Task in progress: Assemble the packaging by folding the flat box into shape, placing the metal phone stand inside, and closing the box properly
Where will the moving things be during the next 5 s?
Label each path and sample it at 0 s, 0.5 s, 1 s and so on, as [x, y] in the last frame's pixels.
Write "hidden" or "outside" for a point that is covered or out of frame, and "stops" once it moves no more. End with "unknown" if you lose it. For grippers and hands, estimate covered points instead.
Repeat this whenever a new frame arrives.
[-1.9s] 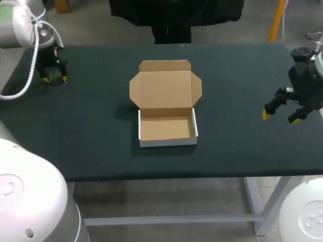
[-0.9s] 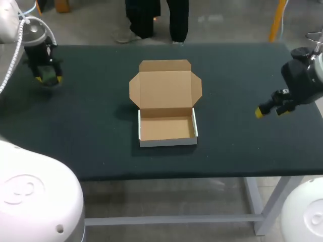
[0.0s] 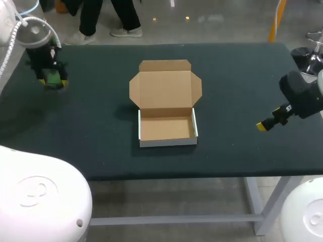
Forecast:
dark metal phone stand: [53, 80] [59, 84] [62, 85] [64, 86] [76, 86] [97, 96] [118, 106] [139, 116] [151, 119] [163, 122] [165, 123]
robot's left gripper: [54, 81] [60, 83] [63, 84] [65, 85] [78, 85] [96, 93] [116, 101] [139, 112] [157, 118] [163, 118] [165, 120]
robot's right gripper: [270, 119] [261, 122] [253, 124] stops

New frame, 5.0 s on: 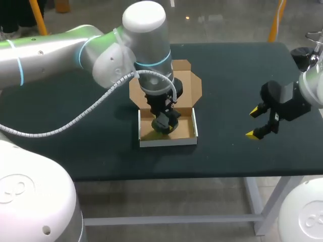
dark metal phone stand: [165, 123] [167, 129] [168, 128] [168, 128] [169, 128] [169, 128] [169, 128] [170, 129] [170, 134] [170, 137] [170, 139]
cardboard box with hinged lid: [166, 103] [166, 103] [166, 103] [166, 103] [166, 103] [166, 103] [166, 103] [166, 103] [169, 108] [169, 110] [167, 113]
robot's left gripper: [165, 120] [167, 126] [169, 127] [169, 124] [168, 121] [167, 122] [169, 126] [169, 136] [170, 145] [168, 149] [167, 152]

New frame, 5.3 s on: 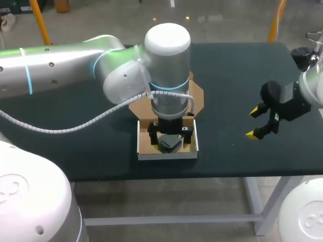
robot's left gripper: [170, 145] [161, 130] [144, 115] [135, 102] [134, 102] [123, 99] [119, 97] [118, 95] [122, 94] [124, 93] [133, 94]
robot's right gripper: [253, 124] [253, 124] [253, 124] [253, 124] [253, 124] [251, 121] [244, 104] [237, 93] [231, 88] [228, 84] [217, 77]

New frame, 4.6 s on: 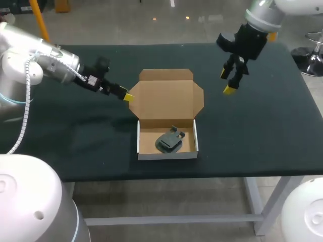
robot's left gripper: [126, 94] [134, 95] [140, 95] [143, 96] [143, 97] [143, 96] [143, 96] [143, 96] [143, 97] [143, 97] [143, 100]
robot's right gripper: [226, 82] [215, 76] [212, 76] [208, 73] [206, 72] [205, 72] [205, 72] [204, 72] [203, 69] [201, 67] [200, 68]

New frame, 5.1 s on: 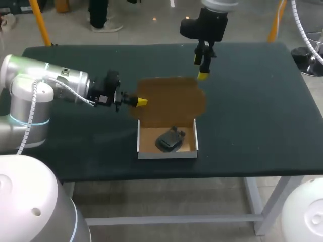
cardboard box with hinged lid: [168, 117] [168, 120] [168, 121] [168, 121] [168, 122] [168, 122] [168, 122] [168, 123] stops
robot's right gripper: [200, 68] [199, 67] [197, 66] [194, 64] [183, 62] [175, 66] [170, 76] [168, 82] [169, 86] [169, 89] [168, 90]

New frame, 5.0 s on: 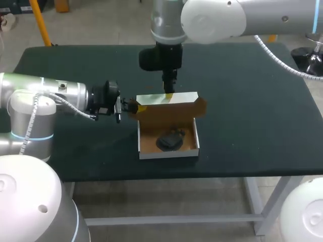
robot's left gripper: [142, 106] [142, 106] [142, 106] [142, 106] [142, 106] [142, 106] [142, 106] [142, 105] [143, 109] [143, 113] [143, 114]
robot's right gripper: [168, 90] [167, 91] [165, 92] [165, 93] [165, 93] [164, 88] [170, 75] [171, 76] [178, 75] [180, 79] [184, 86]

